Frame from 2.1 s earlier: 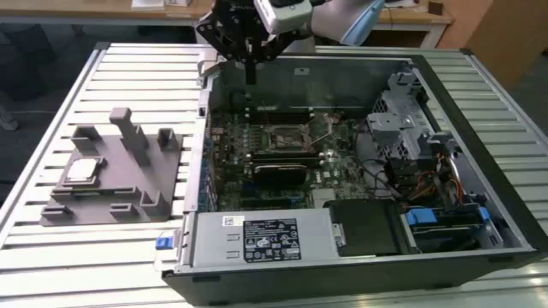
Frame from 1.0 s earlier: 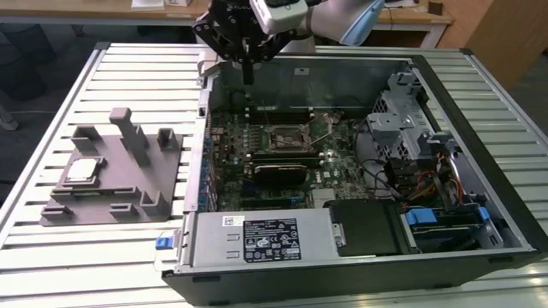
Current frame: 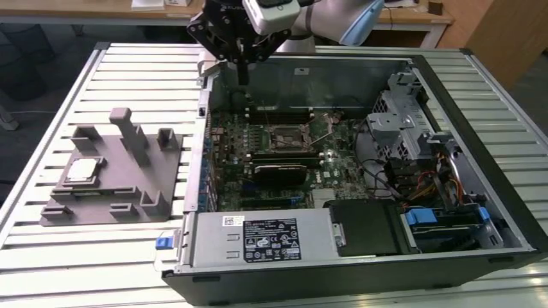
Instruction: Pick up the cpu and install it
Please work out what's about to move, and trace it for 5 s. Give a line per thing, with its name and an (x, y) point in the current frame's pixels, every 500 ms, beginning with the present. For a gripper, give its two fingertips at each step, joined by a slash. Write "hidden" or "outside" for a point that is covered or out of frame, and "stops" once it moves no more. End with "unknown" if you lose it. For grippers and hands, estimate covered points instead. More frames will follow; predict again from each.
gripper: (246, 88)/(245, 88) (244, 88)/(244, 88) (242, 89)/(242, 89) (240, 89)/(239, 89) (238, 89)/(237, 89) (234, 90)/(234, 90) (230, 90)/(230, 90) (227, 90)/(226, 90) (223, 91)/(223, 91) (220, 91)/(220, 91) (217, 91)/(217, 91)

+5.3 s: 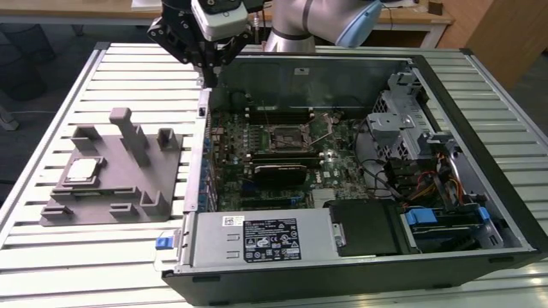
gripper: (215, 92)/(214, 92) (211, 92)/(210, 92) (206, 92)/(206, 92) (202, 93)/(202, 93) (198, 93)/(198, 93) (194, 94)/(194, 94) (191, 94)/(190, 94) (187, 95)/(187, 95) (184, 95)/(183, 95) (180, 96)/(180, 96) (177, 96)/(176, 96)

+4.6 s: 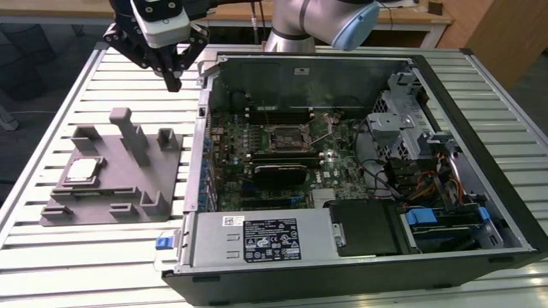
gripper: (179, 96)/(179, 96) (176, 96)/(175, 96) (172, 97)/(172, 97) (168, 97)/(168, 97) (164, 98)/(164, 98) (160, 98)/(159, 98) (155, 99)/(155, 99) (151, 99)/(151, 99) (147, 100)/(146, 100) (142, 100)/(142, 100) (137, 101)/(137, 101)

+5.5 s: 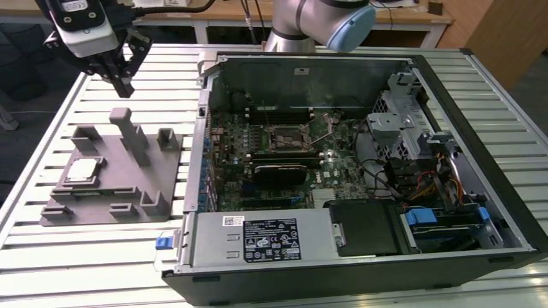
gripper: (132, 101)/(132, 101) (127, 102)/(127, 102) (122, 102)/(121, 102) (115, 103)/(115, 103) (108, 103)/(107, 103) (103, 104)/(102, 104) (97, 104)/(96, 104) (92, 105)/(91, 105) (86, 106)/(86, 106) (82, 107)/(82, 107) (76, 107)/(76, 107)

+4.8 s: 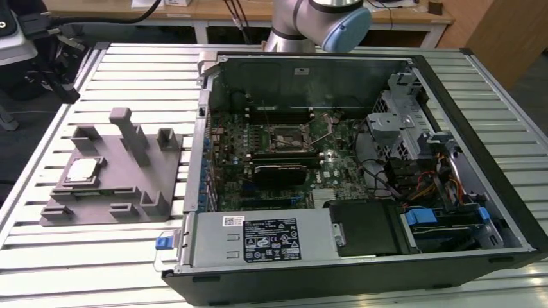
gripper: (79, 107)/(79, 107) (72, 108)/(72, 108) (65, 109)/(64, 109) (59, 110)/(59, 110) (54, 112)/(53, 112) (49, 113)/(49, 113) (45, 113)/(44, 113) (44, 115)/(43, 115) (44, 117)/(44, 117) (44, 119)/(44, 119) (51, 122)/(41, 122)

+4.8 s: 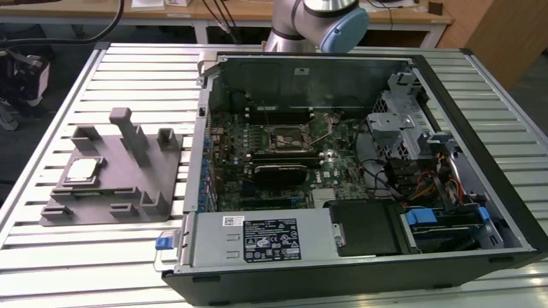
gripper: (46, 120)/(44, 120) (55, 125)/(38, 125) (62, 129)/(34, 129) (66, 133)/(35, 133) (69, 136)/(38, 136) (72, 139)/(41, 140) (75, 143)/(45, 143) (76, 145)/(46, 145) (77, 146)/(47, 147) stops

